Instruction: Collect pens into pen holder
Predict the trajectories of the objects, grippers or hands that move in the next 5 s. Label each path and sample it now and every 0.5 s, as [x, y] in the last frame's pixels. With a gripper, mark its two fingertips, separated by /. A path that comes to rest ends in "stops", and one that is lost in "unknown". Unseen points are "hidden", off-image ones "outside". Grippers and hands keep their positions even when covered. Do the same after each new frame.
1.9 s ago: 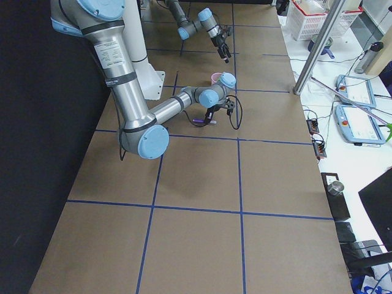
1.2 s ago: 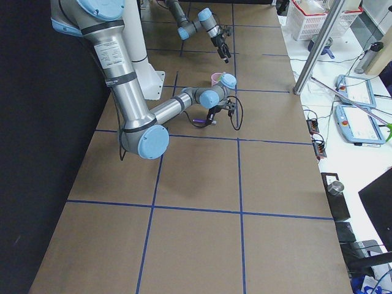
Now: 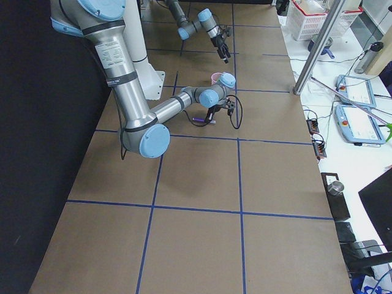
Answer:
purple pen: [204, 121] [207, 114] [212, 100] [219, 84] [220, 74] [220, 71] [220, 69] [220, 69] [220, 73] [219, 80] [219, 81]
robot's right gripper: [206, 120]/[206, 122] [208, 115]/[208, 117] [215, 99]/[215, 101] [222, 79]/[221, 82] [222, 72]/[222, 74] [223, 69]/[222, 71] [222, 68]/[221, 70] [222, 69]/[221, 71] [222, 69]/[221, 71] [222, 68]/[221, 73] [222, 60]/[220, 71]

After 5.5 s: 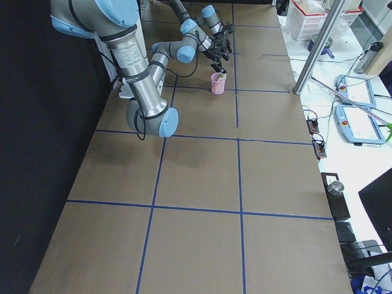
robot's left gripper: [231, 51]/[228, 56] [236, 32]/[232, 38] [240, 6]/[236, 12] outside outside outside outside stops
robot's right gripper: [231, 64]/[229, 76] [241, 78]/[241, 92] [245, 103]/[247, 118] [239, 121]/[243, 136] [228, 135]/[232, 153] [220, 146]/[223, 164] [215, 152]/[218, 170] [209, 154]/[210, 172] [200, 159]/[200, 178] [201, 172]/[201, 193] [202, 178]/[203, 199]

